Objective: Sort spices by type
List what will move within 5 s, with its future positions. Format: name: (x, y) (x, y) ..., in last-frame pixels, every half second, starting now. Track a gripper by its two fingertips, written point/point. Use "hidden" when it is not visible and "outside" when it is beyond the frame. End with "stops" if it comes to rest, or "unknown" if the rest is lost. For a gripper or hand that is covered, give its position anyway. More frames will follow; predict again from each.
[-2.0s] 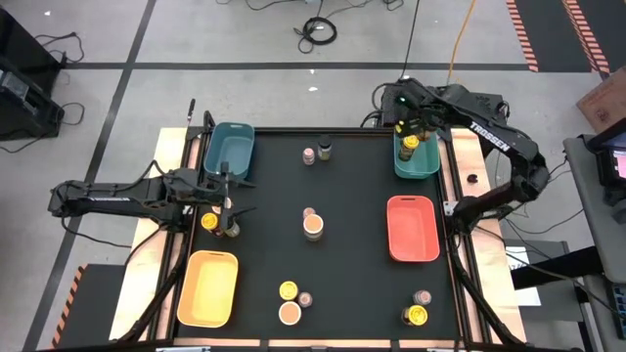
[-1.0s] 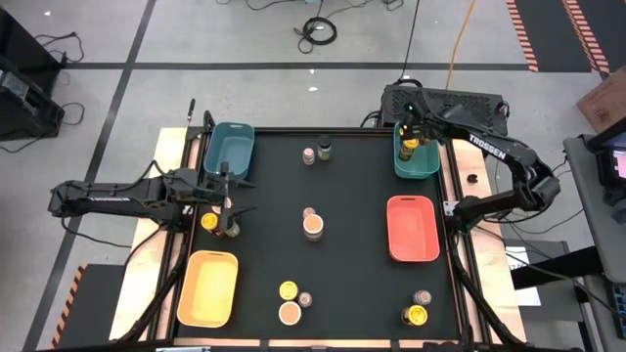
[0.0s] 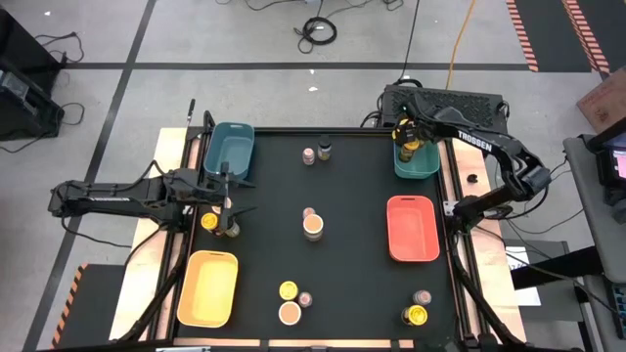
left gripper: (257, 207)/(257, 186) (257, 207)/(257, 186) (257, 207)/(257, 186) (257, 207)/(257, 186) (257, 208)/(257, 186) (241, 216)/(245, 194) (216, 226)/(227, 204) (209, 228)/(223, 208) (210, 231)/(223, 212) stops
right gripper: (400, 134)/(410, 123) (400, 134)/(410, 123) (397, 136)/(411, 121) (395, 135)/(408, 119) (374, 139)/(387, 123) (335, 167)/(344, 148) (312, 201)/(313, 179) (307, 209)/(308, 186) stops

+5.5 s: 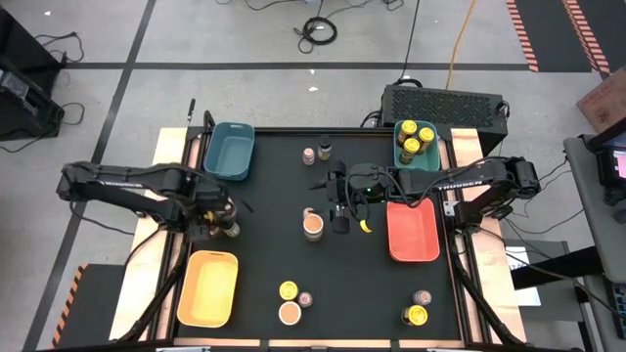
yellow-lid jar of dark red spice: (212, 223) (239, 206) (265, 189) (287, 176) (289, 181) stops
black-capped bottle of green herbs: (230, 226) (240, 225) (251, 224) (259, 223) stops
left gripper: (210, 228)/(217, 215) (238, 210)/(242, 197) (265, 193)/(267, 179) (287, 180)/(287, 166) (289, 186)/(290, 171) (289, 190)/(291, 171) (280, 186)/(283, 164) (255, 190)/(259, 169) (244, 216)/(251, 195) (259, 230)/(265, 209) (263, 233)/(266, 213)
right gripper: (307, 212)/(308, 190) (316, 210)/(317, 188) (325, 209)/(326, 186) (333, 207)/(334, 185) stops

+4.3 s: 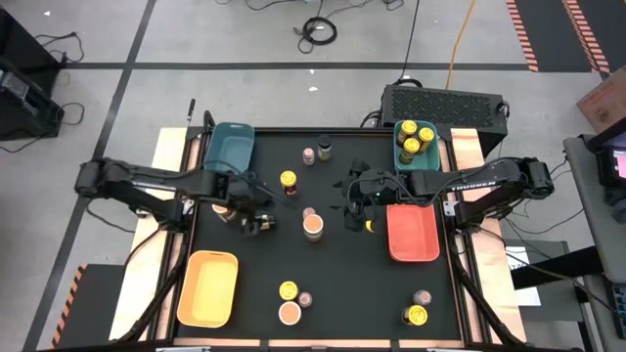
black-capped bottle of green herbs: (259, 223) (259, 223) (259, 223) (260, 222) (249, 217) (228, 198) (221, 190) (221, 192) (223, 195) (226, 196) (266, 199)
left gripper: (257, 228)/(264, 207) (262, 233)/(266, 212) (263, 231)/(265, 214) (264, 228)/(265, 215) (254, 223)/(256, 211) (232, 203)/(232, 191) (224, 192)/(220, 180) (225, 193)/(220, 181) (229, 195)/(224, 183) (234, 196)/(229, 181) (237, 195)/(231, 178)

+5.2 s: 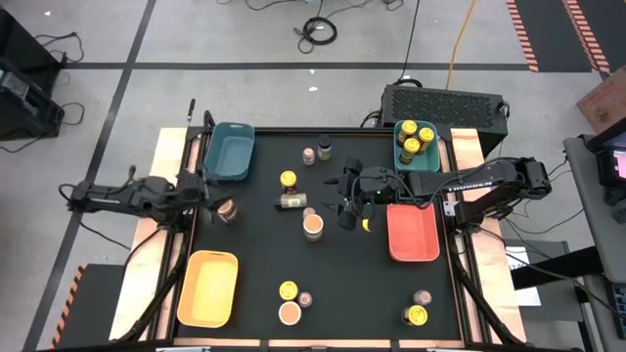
black-capped bottle of green herbs: (291, 201) (294, 201) (294, 201) (294, 201) (294, 202) (292, 202) (275, 203) (260, 217) (253, 226) (247, 228) (240, 229)
left gripper: (237, 195)/(230, 176) (263, 206)/(261, 192) (278, 208)/(281, 189) (283, 210)/(286, 191) (286, 210)/(288, 195) (284, 209)/(285, 196) (267, 209)/(268, 196) (253, 221)/(258, 209) (246, 229)/(253, 218) (241, 230)/(249, 220) (234, 231)/(244, 222)

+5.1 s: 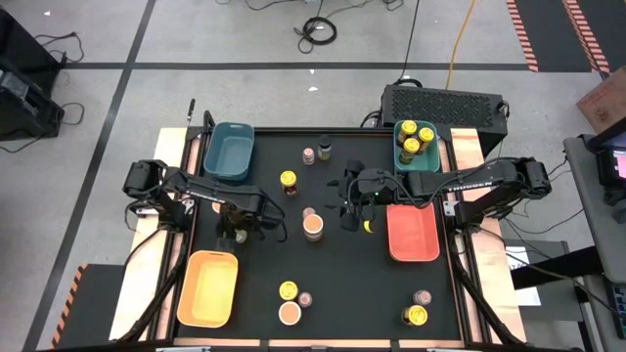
black-capped bottle of green herbs: (239, 230) (236, 230) (236, 230) (244, 231) (262, 216) (268, 211) (269, 211) (268, 212) (265, 211) (252, 214) (238, 219)
left gripper: (233, 231)/(243, 222) (230, 230)/(241, 222) (230, 231)/(240, 222) (237, 233)/(245, 223) (254, 220)/(259, 207) (259, 215)/(264, 202) (259, 214)/(264, 201) (258, 214)/(264, 202) (255, 212)/(262, 200) (244, 215)/(253, 205) (231, 219)/(242, 210)
right gripper: (324, 205)/(326, 184) (324, 204)/(326, 183) (322, 206)/(324, 184) (320, 209)/(321, 187) (304, 213)/(304, 192) (285, 214)/(285, 198) (274, 216)/(275, 204) (274, 219)/(276, 208) (277, 216)/(278, 205) (286, 213)/(287, 204) (294, 212)/(295, 205)

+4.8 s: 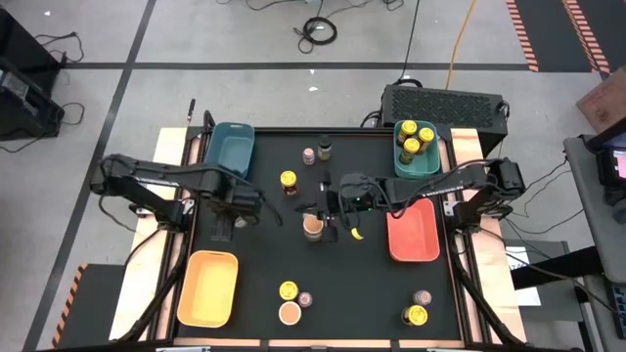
left gripper: (232, 218)/(243, 209) (231, 221)/(242, 212) (229, 225)/(242, 215) (228, 228)/(242, 218) (225, 229)/(242, 213) (241, 212)/(247, 193) (250, 198)/(248, 177) (248, 192)/(247, 172) (249, 194)/(250, 174) stops
right gripper: (294, 212)/(295, 205) (294, 212)/(295, 205) (294, 212)/(295, 205) (294, 212)/(295, 205) (294, 212)/(295, 205) (299, 198)/(300, 189) (298, 182)/(298, 171) (288, 176)/(288, 159) (284, 183)/(284, 162) (286, 190)/(286, 169) (287, 190)/(287, 173)

